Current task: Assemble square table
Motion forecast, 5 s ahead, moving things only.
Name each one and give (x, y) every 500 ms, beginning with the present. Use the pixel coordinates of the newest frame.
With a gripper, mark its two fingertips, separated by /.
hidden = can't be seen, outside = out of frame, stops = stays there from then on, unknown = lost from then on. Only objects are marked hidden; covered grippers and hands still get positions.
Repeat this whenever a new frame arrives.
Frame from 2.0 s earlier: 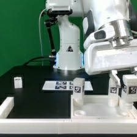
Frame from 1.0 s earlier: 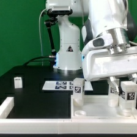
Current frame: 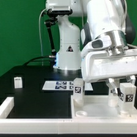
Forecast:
white table leg with tags: (127, 99) (126, 100) (126, 101) (127, 101) (127, 102) (127, 102) (127, 102) (127, 102) (125, 102) (125, 102) (124, 102)
gripper: (120, 95)/(129, 93) (118, 96)/(128, 94) (120, 98)/(129, 96) (118, 98)/(131, 96) (114, 98)/(134, 95) (113, 91)/(134, 88) (117, 95)/outside (112, 97)/(134, 92) (117, 98)/(133, 94) (120, 97)/(131, 96) (118, 96)/(129, 98)

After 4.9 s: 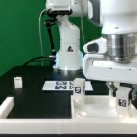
white table leg with tags: (124, 102) (125, 101) (128, 100) (129, 101) (130, 101) (128, 101) (126, 101) (124, 101) (123, 102) stops
gripper: (118, 97)/(129, 98) (118, 95)/(127, 98) (127, 94)/(131, 96) (121, 95)/outside (118, 96)/outside (124, 96)/outside (123, 95)/(133, 97) (128, 96)/(133, 99) (124, 96)/(135, 100) (116, 97)/outside (109, 98)/(134, 98)

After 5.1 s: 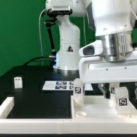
gripper: (111, 98)/(131, 98) (117, 97)/(126, 99) (118, 97)/(121, 99) (117, 96)/(123, 100) (116, 96)/(124, 100) (115, 95)/(136, 97) (116, 96)/outside (122, 96)/(133, 96) (124, 96)/(132, 98) (125, 97)/(132, 99) (116, 98)/outside

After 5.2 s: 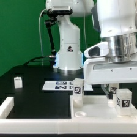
gripper: (112, 99)/outside (116, 99)/(134, 98) (120, 97)/(131, 98) (121, 98)/(127, 100) (114, 98)/outside (111, 100)/(136, 98) (119, 100)/(130, 99) (118, 99)/(128, 101) (124, 99)/(127, 102) (121, 99)/outside (114, 100)/outside

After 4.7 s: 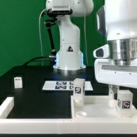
white table leg with tags: (125, 104) (125, 104) (126, 104) (124, 104) (123, 104) (121, 104) stops
gripper: (119, 100)/outside (116, 102)/outside (120, 101)/(132, 102) (121, 101)/(129, 103) (124, 100)/(128, 103) (124, 101)/(122, 104) (123, 100)/(125, 107) (111, 82)/(115, 85) (109, 79)/(113, 81) (93, 73)/(98, 74) (86, 71)/(92, 71)

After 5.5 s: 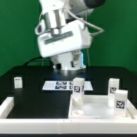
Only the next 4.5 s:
gripper: (58, 69)/(72, 67) (48, 70)/(66, 68) (30, 74)/(48, 72) (20, 76)/(38, 74) (9, 78)/(27, 76) (11, 81)/(28, 78) (14, 85)/(30, 81) (9, 83)/(25, 80) (11, 86)/(26, 83) (16, 85)/(22, 84)

